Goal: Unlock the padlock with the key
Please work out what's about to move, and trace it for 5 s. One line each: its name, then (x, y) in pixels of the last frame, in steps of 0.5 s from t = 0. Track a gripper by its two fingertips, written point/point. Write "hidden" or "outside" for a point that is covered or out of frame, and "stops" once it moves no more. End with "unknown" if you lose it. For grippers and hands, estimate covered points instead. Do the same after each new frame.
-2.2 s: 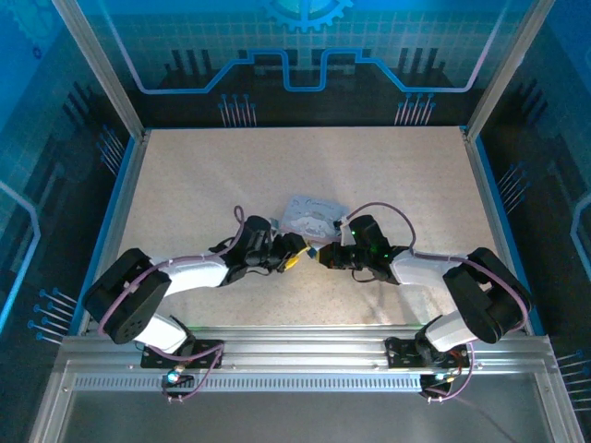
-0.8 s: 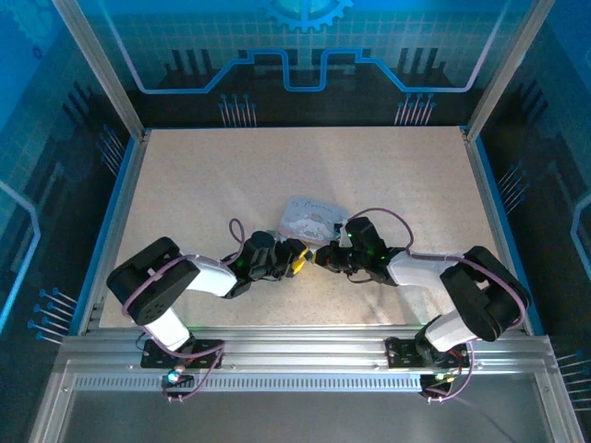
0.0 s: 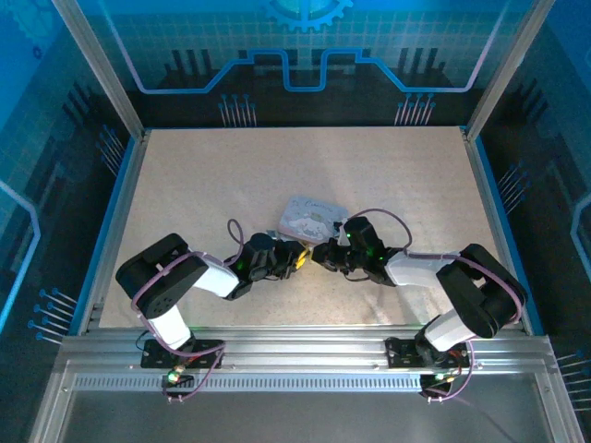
robot's right gripper: (310, 256)/(311, 257) (310, 251)/(317, 255) (314, 246)/(338, 245) (310, 268)/(326, 236) (310, 273)/(316, 243) (309, 264)/(312, 249) (308, 262)/(310, 253) (307, 257)/(308, 257) (307, 255)/(307, 255) stops

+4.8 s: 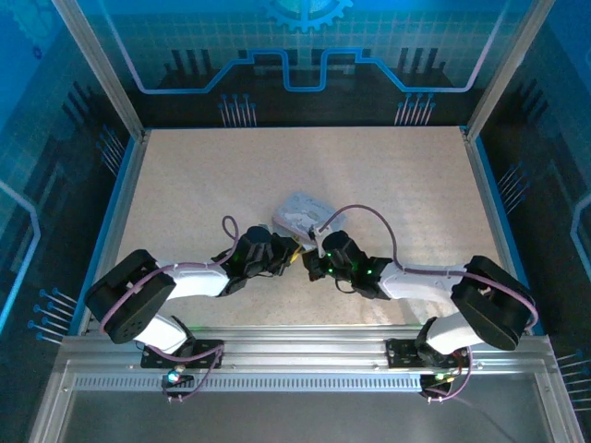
small teal padlock: (301, 251) (300, 250) (302, 250) (307, 250) (314, 250) (319, 250) (314, 252) stops
small silver key: (305, 258) (304, 258) (305, 258) (310, 259) (317, 259) (320, 259) (308, 260) stops
robot's left gripper: (299, 248)/(300, 247) (297, 248)/(298, 246) (297, 251)/(300, 244) (290, 252)/(295, 242) (272, 250)/(279, 238) (262, 255)/(271, 244) (255, 249)/(270, 232) (272, 225)/(290, 212) (276, 222)/(294, 213) (272, 231)/(290, 223) (267, 240)/(285, 232)
robot's right gripper: (304, 254)/(305, 254) (303, 253)/(303, 253) (304, 253)/(304, 253) (311, 260)/(311, 260) (319, 261)/(319, 261) (322, 261)/(325, 262) (332, 256)/(338, 259) (333, 247)/(350, 255) (317, 239)/(338, 247) (317, 231)/(339, 236) (322, 225)/(341, 228)

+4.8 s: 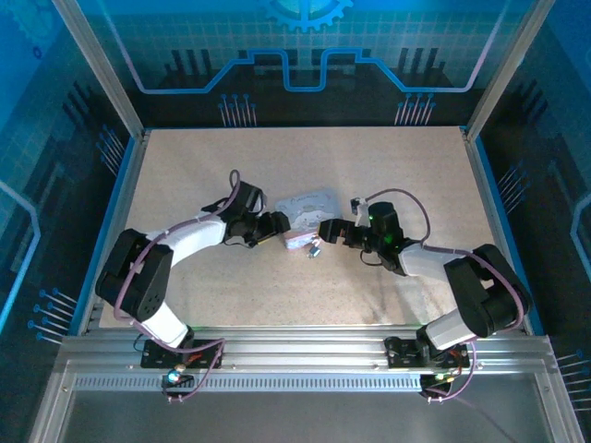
robot's right gripper: (319, 227)/(339, 230) (326, 232)/(342, 234) (320, 239)/(329, 242) (314, 241)/(320, 244) (313, 241)/(317, 243) (315, 243)/(316, 243) (317, 243)/(318, 244) (318, 242)/(319, 242) (319, 241)/(319, 241) (319, 239)/(320, 240) (322, 237)/(322, 237)

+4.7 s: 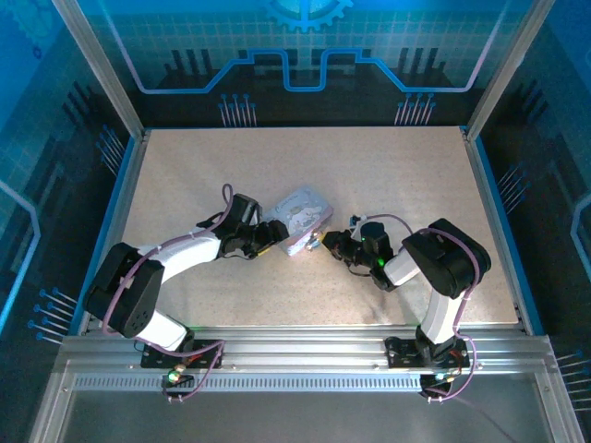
small teal padlock: (314, 243) (320, 253) (327, 262) (333, 272) stops
small silver key: (308, 248) (316, 259) (323, 270) (331, 281) (332, 284) stops
robot's left gripper: (268, 248)/(286, 237) (268, 249)/(286, 238) (258, 242)/(278, 230) (248, 238)/(268, 225) (246, 239)/(266, 226) (244, 238)/(264, 225) (227, 232)/(249, 218) (200, 229)/(227, 213) (177, 223)/(209, 209) (175, 221)/(208, 213) (180, 215)/(212, 209)
robot's right gripper: (320, 238)/(321, 239) (323, 239)/(324, 239) (329, 248)/(330, 248) (337, 268)/(338, 268) (336, 271)/(338, 272) (337, 267)/(340, 268) (354, 240)/(358, 241) (385, 216)/(397, 220) (408, 203)/(431, 217) (410, 205)/(440, 211) (392, 207)/(423, 207)

